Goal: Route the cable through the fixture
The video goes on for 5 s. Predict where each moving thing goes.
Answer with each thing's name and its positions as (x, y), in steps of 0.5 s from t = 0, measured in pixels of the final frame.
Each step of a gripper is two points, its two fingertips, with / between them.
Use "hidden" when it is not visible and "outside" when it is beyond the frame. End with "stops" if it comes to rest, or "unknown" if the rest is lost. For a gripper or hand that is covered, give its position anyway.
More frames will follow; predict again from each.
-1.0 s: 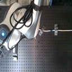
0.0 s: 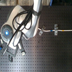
robot's right gripper: (21, 34)/(22, 33) (21, 32)/(21, 32) (20, 31)/(20, 30) (20, 31)/(20, 30) (19, 30)/(19, 30) (20, 30)/(20, 30) (18, 31)/(18, 30) (19, 33)/(19, 32) (20, 33)/(20, 33) (20, 32)/(20, 32) (20, 32)/(20, 31)

